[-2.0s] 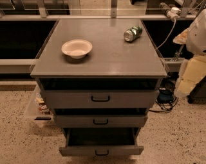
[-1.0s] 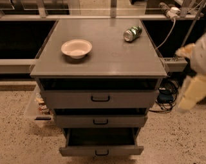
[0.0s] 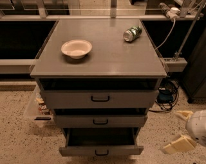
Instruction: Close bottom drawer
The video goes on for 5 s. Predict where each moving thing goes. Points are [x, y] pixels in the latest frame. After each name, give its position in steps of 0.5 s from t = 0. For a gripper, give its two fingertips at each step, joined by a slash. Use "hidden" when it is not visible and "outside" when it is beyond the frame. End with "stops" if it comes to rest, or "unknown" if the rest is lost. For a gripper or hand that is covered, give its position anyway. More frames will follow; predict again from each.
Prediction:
white gripper with yellow fingers: [175, 113]/[163, 150] [167, 125]/[161, 142] [159, 141]/[158, 144] [152, 151]/[151, 154] [148, 156]/[148, 159] [146, 157]/[146, 160] [144, 159]/[143, 161] [143, 156]/[143, 159] [143, 155]/[143, 157] [144, 157]/[144, 159] [145, 157]/[145, 160]

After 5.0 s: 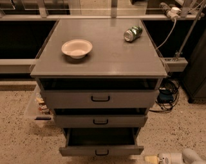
gray bottom drawer: [101, 143] [101, 143] [101, 141] [101, 139] [101, 137] [101, 136] stops
white gripper with yellow fingers: [145, 157]/[145, 160] [144, 155]/[144, 158] [143, 152]/[143, 154] [141, 147]/[141, 150] [138, 143]/[138, 145] [137, 138]/[137, 141] [136, 134]/[136, 136] [139, 138]/[139, 140] [143, 143]/[143, 145] stops

